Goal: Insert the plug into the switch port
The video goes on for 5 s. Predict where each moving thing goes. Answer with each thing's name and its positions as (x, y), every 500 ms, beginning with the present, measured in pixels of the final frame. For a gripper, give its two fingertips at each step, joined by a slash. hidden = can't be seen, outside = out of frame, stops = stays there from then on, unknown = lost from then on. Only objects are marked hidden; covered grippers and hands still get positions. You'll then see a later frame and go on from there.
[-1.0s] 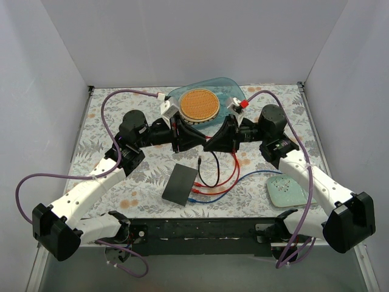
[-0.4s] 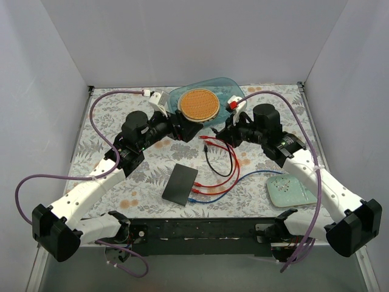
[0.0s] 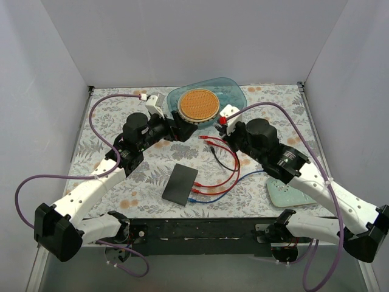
black cable with plugs: (229, 156) hidden (236, 156) (234, 162) (235, 165) stops
robot's left gripper: (180, 122)/(197, 125) (178, 124)/(195, 126) (172, 146)/(188, 144) (166, 168)/(181, 163) (169, 172)/(183, 167) (173, 171)/(185, 167) (173, 171)/(185, 166) (174, 171)/(185, 166) (175, 170)/(186, 166) (178, 167)/(185, 165) (178, 167)/(183, 165)
robot's right gripper: (222, 131)/(222, 131) (228, 128)/(228, 128) (214, 156)/(214, 156) (206, 176)/(206, 176) (206, 180)/(206, 180) (206, 178)/(206, 178) (205, 181)/(205, 181) (206, 179)/(206, 179) (205, 181)/(205, 181) (206, 179)/(206, 179) (205, 177)/(205, 177)

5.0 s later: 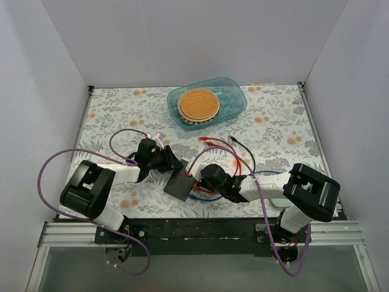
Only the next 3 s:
robot's left gripper: (178, 167)/(183, 165) (179, 165)/(184, 163) (179, 162)/(184, 161) (178, 167)/(186, 163) (170, 140)/(187, 136) (155, 128)/(174, 123) unknown
robot's right gripper: (205, 177)/(205, 177) (203, 174)/(203, 174) (204, 173)/(204, 173) (198, 179)/(203, 170) (192, 170)/(204, 153) (205, 149)/(222, 132) unknown

